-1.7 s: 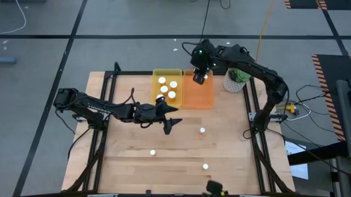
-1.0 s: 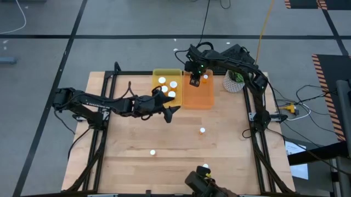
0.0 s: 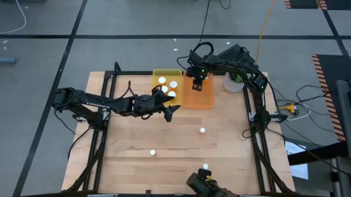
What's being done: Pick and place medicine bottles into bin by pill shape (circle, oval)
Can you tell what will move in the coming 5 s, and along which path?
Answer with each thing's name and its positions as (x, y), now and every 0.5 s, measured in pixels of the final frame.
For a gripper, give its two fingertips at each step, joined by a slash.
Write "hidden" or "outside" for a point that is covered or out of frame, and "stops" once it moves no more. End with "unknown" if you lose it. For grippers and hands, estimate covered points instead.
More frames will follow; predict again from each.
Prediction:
robot's left gripper: (174, 98)/(180, 106) (174, 98)/(180, 106) (175, 99)/(181, 107) (177, 107)/(181, 116) (175, 122)/(178, 132) (171, 130)/(174, 140) stops
robot's right gripper: (195, 84)/(196, 81) (195, 85)/(197, 78) (200, 87)/(204, 79) (202, 114)/(205, 105) (205, 136)/(206, 126) (204, 140)/(203, 130) (202, 135)/(201, 126) (202, 134)/(201, 127) stops

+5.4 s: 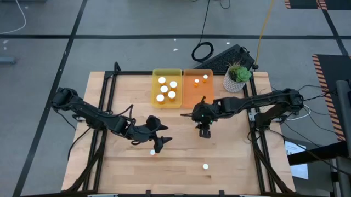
small white-capped amber bottle: (196, 124) (192, 107) (200, 85) (206, 75) (207, 82) (206, 87) (206, 89) stops
robot's left gripper: (168, 128)/(172, 139) (169, 129)/(172, 139) (169, 125)/(173, 135) (170, 119)/(175, 128) (170, 116)/(176, 124) (170, 112)/(176, 120) (170, 109)/(176, 117) (170, 109)/(176, 116) (170, 108)/(176, 115) (170, 114)/(175, 122) (158, 126)/(161, 136)
robot's right gripper: (196, 127)/(196, 123) (193, 108)/(193, 104) (199, 88)/(200, 84) (205, 76)/(207, 72) (206, 85)/(208, 82) (205, 88)/(207, 85) (204, 90)/(206, 87) (204, 91)/(205, 88) (202, 93)/(205, 87) (205, 93)/(209, 87) (206, 97)/(209, 90)

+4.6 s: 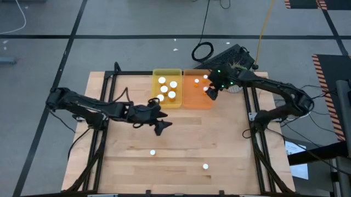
robot's left gripper: (168, 116)/(173, 124) (157, 129)/(160, 139) (150, 139)/(152, 150) (149, 143)/(152, 154) (150, 146)/(152, 157) (151, 147)/(152, 159) (151, 148)/(152, 160) (153, 146)/(153, 157) (155, 150)/(155, 160) (156, 151)/(156, 156) (157, 151)/(157, 156)
robot's right gripper: (205, 92)/(209, 86) (206, 101)/(208, 95) (206, 124)/(207, 116) (216, 151)/(215, 141) (211, 165)/(211, 154) (211, 166)/(211, 156) (211, 166)/(211, 156) (213, 169)/(213, 158) (209, 162)/(209, 152) (202, 151)/(202, 141) (191, 146)/(191, 137)

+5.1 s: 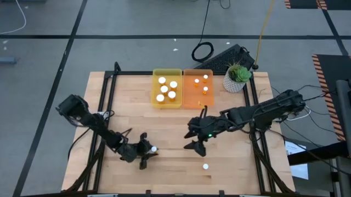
small white-capped amber bottle: (154, 150) (157, 144) (159, 140) (161, 138) (161, 137) (161, 135) (162, 133) (174, 115) (189, 94) (195, 90) (194, 92)
robot's left gripper: (158, 151)/(158, 155) (161, 145)/(161, 149) (162, 141)/(162, 145) (164, 139)/(164, 143) (164, 137)/(165, 142) (164, 137)/(164, 142) (163, 136)/(164, 143) (160, 136)/(162, 147) (164, 136)/(165, 145) (166, 134)/(168, 142) (167, 128)/(170, 136)
robot's right gripper: (185, 147)/(185, 138) (161, 144)/(162, 135) (158, 140)/(158, 130) (160, 141)/(161, 132) (159, 141)/(159, 133) (158, 139)/(159, 134) (160, 135)/(160, 130) (171, 117)/(172, 112) (187, 93)/(188, 90) (192, 90)/(193, 87) (191, 93)/(192, 90)

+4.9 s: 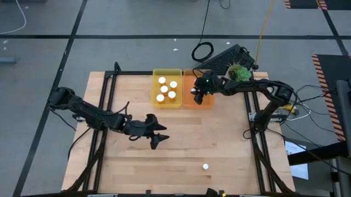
robot's left gripper: (167, 129)/(169, 137) (168, 127)/(170, 135) (168, 127)/(170, 135) (167, 127)/(170, 135) (167, 134)/(168, 142) (164, 141)/(165, 150) (162, 142)/(163, 151) stops
robot's right gripper: (191, 92)/(192, 89) (191, 93)/(193, 89) (194, 90)/(197, 85) (204, 108)/(207, 102) (210, 141)/(211, 132) (210, 168)/(210, 158) (206, 173)/(205, 163) (206, 173)/(204, 163) (204, 169)/(202, 161) (205, 169)/(204, 163) (204, 162)/(203, 157)

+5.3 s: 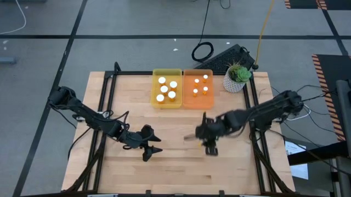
small white-capped amber bottle: (201, 143) (203, 123) (204, 102) (203, 97) (201, 99) stops
robot's left gripper: (161, 141)/(162, 151) (163, 139)/(164, 149) (168, 130)/(170, 138) (169, 127)/(171, 136) (169, 127)/(171, 136) (167, 121)/(168, 128) (149, 104)/(149, 105) (143, 111)/(143, 111) (142, 115)/(142, 115) (139, 115)/(139, 115) (138, 114)/(138, 114)
robot's right gripper: (202, 146)/(202, 141) (205, 117)/(205, 113) (207, 97)/(208, 94) (203, 100)/(203, 96) (201, 101)/(202, 97) (201, 96)/(202, 89) (205, 89)/(205, 89) (211, 104)/(211, 104) (216, 112)/(216, 112) (221, 113)/(221, 113) (220, 113)/(220, 113)

